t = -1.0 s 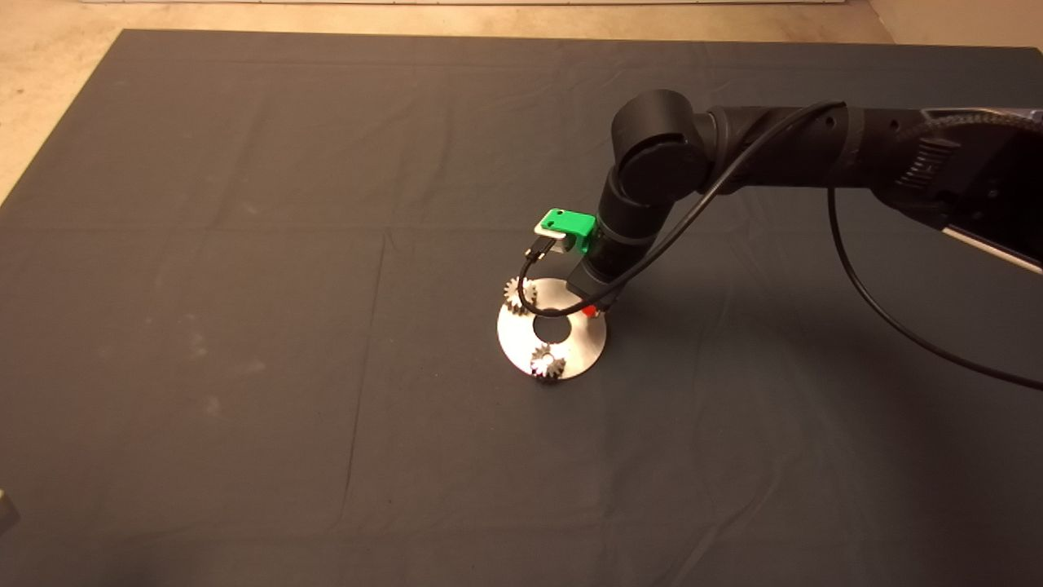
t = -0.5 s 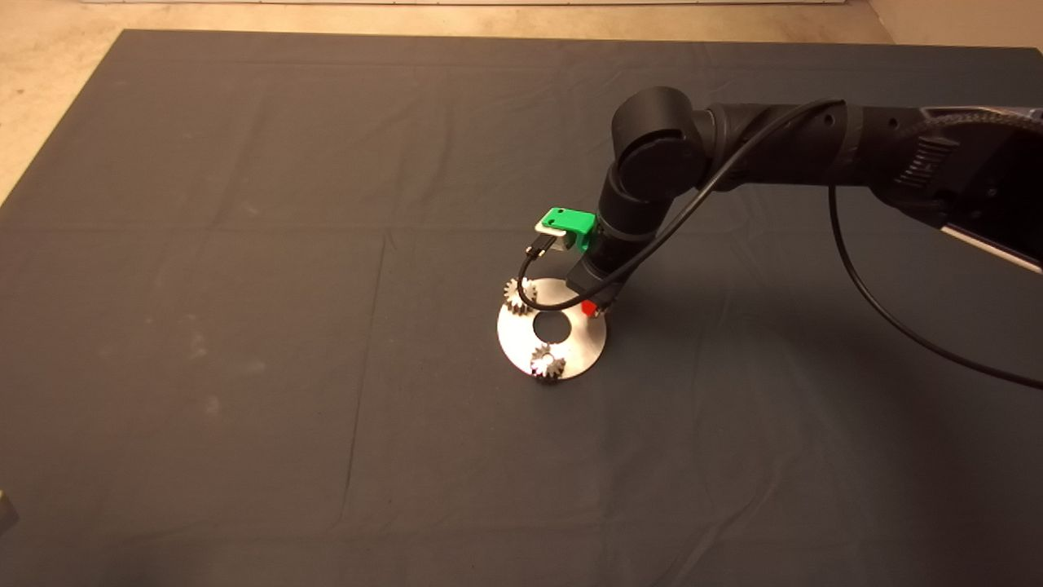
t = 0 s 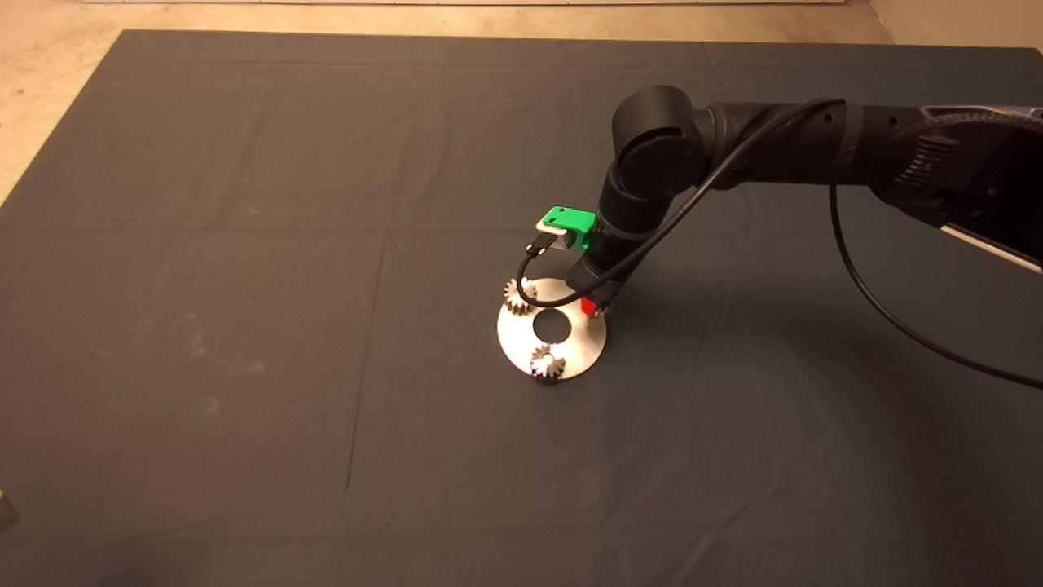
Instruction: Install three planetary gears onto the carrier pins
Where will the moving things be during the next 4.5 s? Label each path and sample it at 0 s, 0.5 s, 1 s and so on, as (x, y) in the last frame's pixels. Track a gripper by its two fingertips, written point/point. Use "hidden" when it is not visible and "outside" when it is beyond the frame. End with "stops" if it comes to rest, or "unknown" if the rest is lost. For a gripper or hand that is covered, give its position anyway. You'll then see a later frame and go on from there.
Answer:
robot's right gripper: (590, 307)/(605, 288) (588, 309)/(603, 290) (587, 309)/(602, 291) (584, 314)/(599, 295) (584, 313)/(599, 295) (585, 307)/(602, 290) (584, 312)/(601, 293) (581, 317)/(602, 292) (622, 303)/(649, 271) (855, 400)/(906, 369)

